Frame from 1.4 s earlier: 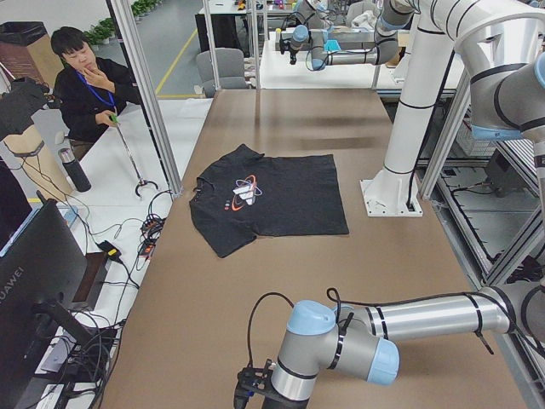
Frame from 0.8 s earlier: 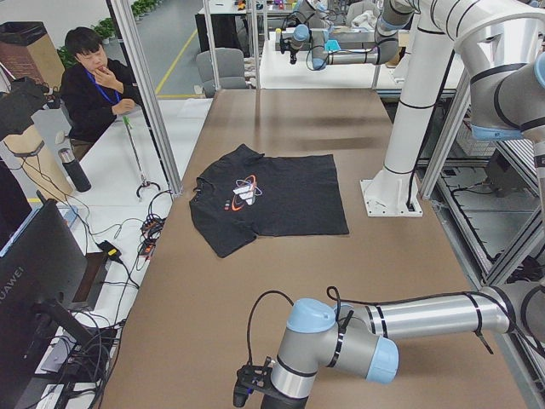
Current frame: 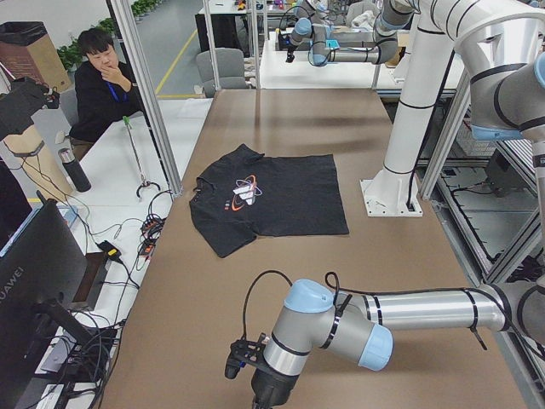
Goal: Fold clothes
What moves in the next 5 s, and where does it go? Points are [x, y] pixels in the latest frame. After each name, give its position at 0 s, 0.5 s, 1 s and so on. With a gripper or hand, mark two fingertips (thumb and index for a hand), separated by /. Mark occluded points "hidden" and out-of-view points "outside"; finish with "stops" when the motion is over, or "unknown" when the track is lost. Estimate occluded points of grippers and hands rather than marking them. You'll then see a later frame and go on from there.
left gripper: outside outside outside [182, 346]/[178, 339] [190, 302]/[186, 297] [199, 280]/[195, 276] [209, 270]/[205, 266] [218, 261]/[215, 257] stops
right gripper: [288, 62]/[291, 62] [280, 71]/[284, 71] [273, 79]/[277, 79] [266, 91]/[270, 91] [259, 110]/[263, 110] [258, 118]/[261, 119] [259, 121]/[262, 122] stops

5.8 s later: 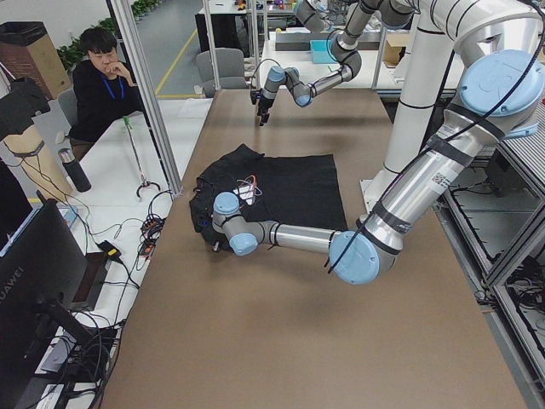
left gripper: [216, 251]/[214, 250] [225, 231]/[222, 229] [233, 211]/[231, 208] [240, 193]/[238, 190] [241, 195]/[238, 193] [242, 197]/[239, 196] [243, 199]/[240, 197] [243, 200]/[241, 198] [244, 201]/[241, 197] [242, 201]/[239, 197] [238, 201]/[235, 197]
right gripper: [260, 125]/[262, 126] [260, 126]/[263, 127] [260, 126]/[263, 127] [260, 128]/[263, 129] [256, 134]/[259, 135] [250, 142]/[253, 143] [247, 144]/[250, 145] [245, 146]/[247, 147] [244, 147]/[246, 147] [241, 147]/[243, 148] [235, 147]/[237, 148]
hand on the right: [118, 62]/[107, 66] [117, 61]/[106, 64] [116, 59]/[106, 61] [116, 58]/[106, 59] [117, 61]/[113, 58] [118, 63]/[118, 57] [118, 62]/[118, 54] [118, 62]/[117, 52] [118, 64]/[117, 58] [118, 66]/[116, 64] [118, 66]/[115, 69]

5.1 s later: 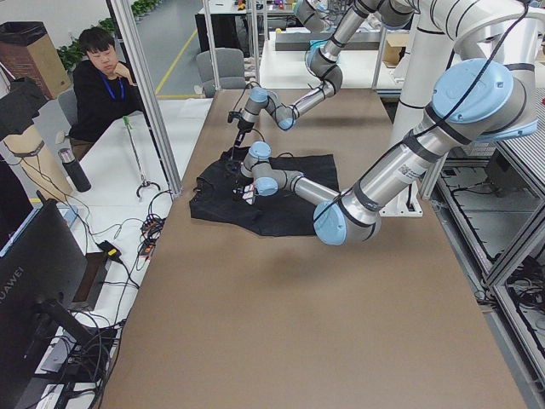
left gripper: [238, 201]/[235, 197] [240, 200]/[237, 196] [243, 199]/[240, 196] [251, 199]/[247, 196] [297, 206]/[294, 202] [337, 214]/[334, 210] [347, 229]/[344, 225] [351, 237]/[348, 233] [348, 238]/[347, 235] [348, 232]/[346, 230] [347, 230]/[346, 228]
right gripper: [234, 147]/[236, 148] [241, 154]/[243, 155] [248, 160]/[251, 162] [258, 165]/[261, 167] [295, 160]/[298, 161] [325, 155]/[327, 156] stops

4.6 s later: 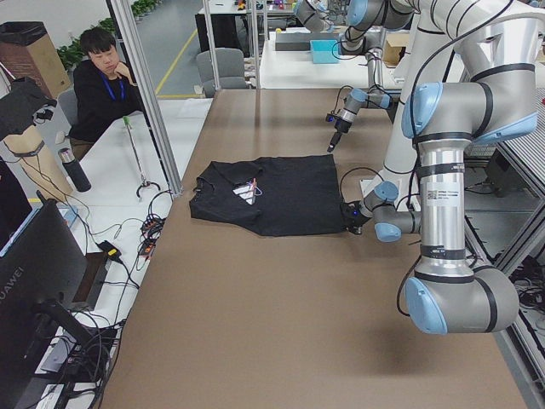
black printed T-shirt: [269, 196] [269, 196] [269, 195] [268, 194] [266, 192] [263, 190] [258, 189] [286, 192] [305, 194] [298, 197] [291, 198]
left gripper: [347, 231]/[346, 229] [347, 230]/[346, 228] [347, 229]/[346, 227] [344, 220]/[343, 219] [336, 198]/[334, 196] [326, 187]/[324, 185] [316, 182]/[314, 180] [343, 181]/[340, 179] [353, 181]/[350, 178] [323, 181]/[321, 179] [291, 185]/[288, 182]
right gripper: [327, 151]/[330, 153] [327, 152]/[330, 154] [327, 154]/[329, 155] [326, 151]/[327, 152] [322, 140]/[324, 141] [315, 132]/[317, 133] [306, 126]/[308, 127] [336, 121]/[338, 121] [349, 117]/[352, 118] [325, 119]/[327, 120] [304, 125]/[307, 125]

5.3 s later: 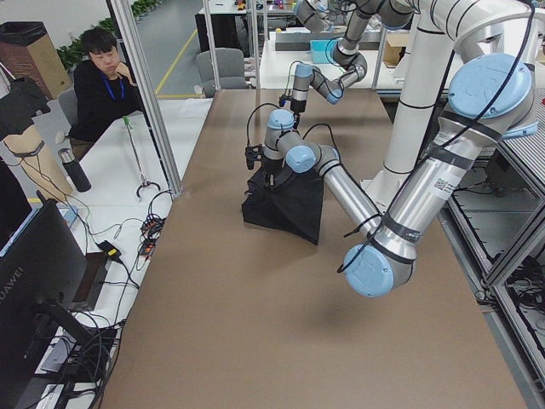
black printed T-shirt: [287, 198] [284, 199] [281, 201] [278, 202] [278, 202] [278, 202] [278, 202] [277, 202] [270, 201] [262, 200] [257, 198]
left gripper: [271, 188]/[268, 186] [260, 199]/[257, 196] [249, 210]/[246, 206] [253, 225]/[250, 221] [283, 248]/[280, 245] [296, 254]/[293, 252] [301, 251]/[298, 250] [296, 249]/[294, 247] [267, 244]/[265, 243] [238, 240]/[236, 238] [215, 226]/[212, 224]
right gripper: [294, 129]/[296, 130] [285, 134]/[288, 135] [276, 140]/[280, 141] [271, 144]/[275, 145] stops

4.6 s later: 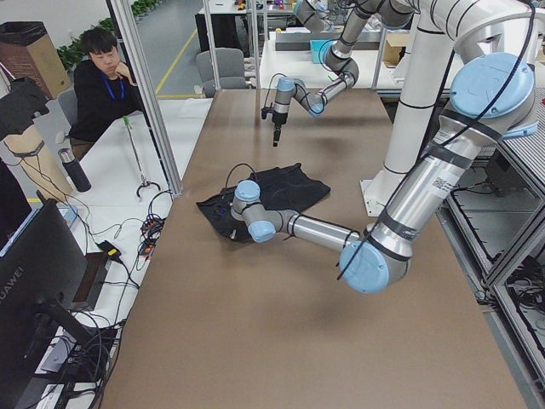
black printed T-shirt: [261, 199] [256, 197] [252, 197] [250, 199] [249, 201] [250, 201] [254, 199] [258, 198] stops
left gripper: [234, 239]/[232, 238] [211, 223]/[209, 222] [195, 213]/[193, 211] [194, 217]/[191, 215] [192, 221]/[190, 218] [192, 224]/[190, 221] [194, 226]/[191, 223] [196, 228]/[193, 225] stops
right gripper: [273, 146]/[276, 147] [273, 146]/[276, 147] [274, 149]/[277, 150] [276, 158]/[279, 159] [279, 166]/[282, 168] [283, 171]/[286, 173] [288, 171]/[291, 172] stops
hand on the right: [120, 66]/[116, 70] [120, 66]/[116, 70] [120, 66]/[116, 70] [120, 66]/[116, 70] [120, 66]/[116, 70] [120, 66]/[116, 70] [120, 66]/[116, 70] [120, 66]/[116, 70] [119, 64]/[114, 67] [118, 62]/[111, 63] [117, 60]/[108, 59]

